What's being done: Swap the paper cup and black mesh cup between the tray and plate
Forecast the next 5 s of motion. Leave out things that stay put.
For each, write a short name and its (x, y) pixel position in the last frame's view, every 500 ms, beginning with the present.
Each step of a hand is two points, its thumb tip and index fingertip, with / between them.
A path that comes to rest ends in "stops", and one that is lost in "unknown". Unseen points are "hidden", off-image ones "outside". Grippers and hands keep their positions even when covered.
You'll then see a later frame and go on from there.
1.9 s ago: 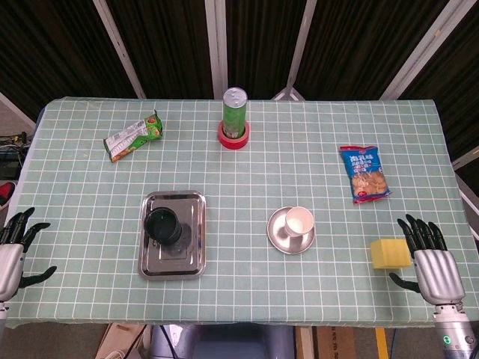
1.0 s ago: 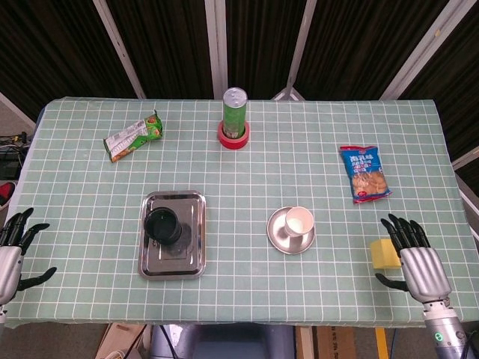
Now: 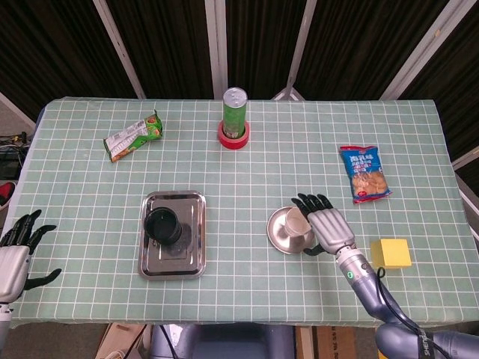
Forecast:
white paper cup: (299, 222) (299, 222) (297, 223) (288, 221) (254, 202) (242, 202) (239, 203) stops
left robot hand: (61, 270)/(56, 227) (59, 269)/(53, 226) (58, 269)/(52, 225) (57, 268)/(50, 224) (52, 264)/(44, 221) (53, 263)/(45, 220) (55, 263)/(47, 219) (76, 257)/(73, 205) (141, 247)/(156, 194) (165, 252)/(184, 205) (159, 246)/(179, 208)
right robot hand: (304, 251)/(292, 199) (295, 246)/(283, 196) (293, 241)/(284, 201) (285, 236)/(278, 203) (251, 217)/(245, 184) (241, 216)/(234, 183) (249, 225)/(235, 175) (354, 267)/(358, 212) (382, 279)/(391, 224) (385, 275)/(398, 222) (388, 271)/(404, 217)

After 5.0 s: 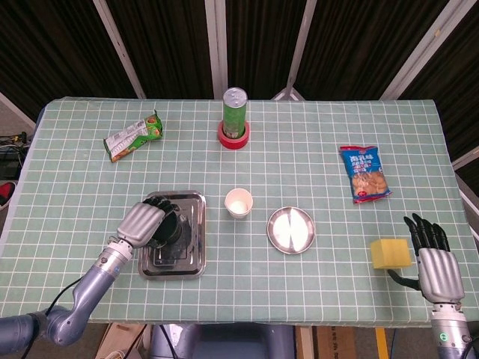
white paper cup: (239, 203) (239, 203) (239, 203) (239, 203) (239, 203) (239, 203) (239, 203) (239, 204) (232, 198) (195, 206) (166, 220)
black mesh cup: (163, 227) (169, 226) (213, 244) (235, 248) (242, 247) stops
left robot hand: (159, 246)/(179, 208) (162, 244)/(183, 208) (204, 260)/(229, 227) (226, 264)/(251, 229) (239, 268)/(264, 232) (238, 233)/(263, 190) (247, 226)/(262, 186) (245, 220)/(257, 193) (238, 210)/(246, 189) (202, 216)/(209, 195) (171, 234)/(182, 208)
right robot hand: (388, 271)/(404, 217) (389, 268)/(408, 216) (394, 266)/(416, 214) (399, 265)/(423, 213) (400, 267)/(424, 214) (406, 265)/(431, 212) (411, 263)/(436, 211) (412, 263)/(438, 212) (412, 263)/(439, 212) (408, 264)/(435, 213) (407, 265)/(433, 213)

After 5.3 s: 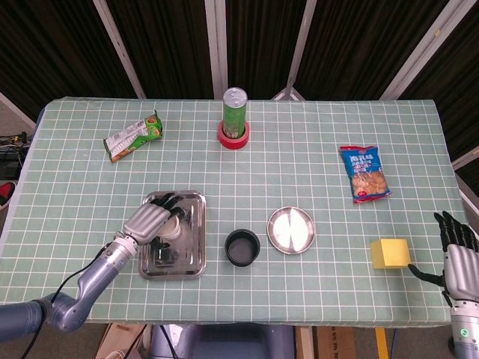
black mesh cup: (242, 247) (242, 247) (242, 247) (242, 247) (242, 247) (241, 246) (240, 248) (259, 230) (293, 222) stops
left robot hand: (168, 245)/(184, 212) (157, 239)/(169, 197) (95, 257)/(94, 215) (81, 257)/(77, 217) (77, 254)/(72, 213) (73, 252)/(66, 211) (71, 251)/(63, 210) (62, 249)/(51, 208) stops
right robot hand: (409, 265)/(434, 213) (406, 267)/(430, 214) (346, 271)/(344, 218) (284, 269)/(264, 218) (256, 264)/(233, 215) (251, 261)/(228, 217) (250, 263)/(230, 226) (267, 248)/(250, 208) (303, 240)/(288, 199) (307, 240)/(292, 195) (313, 239)/(302, 189)

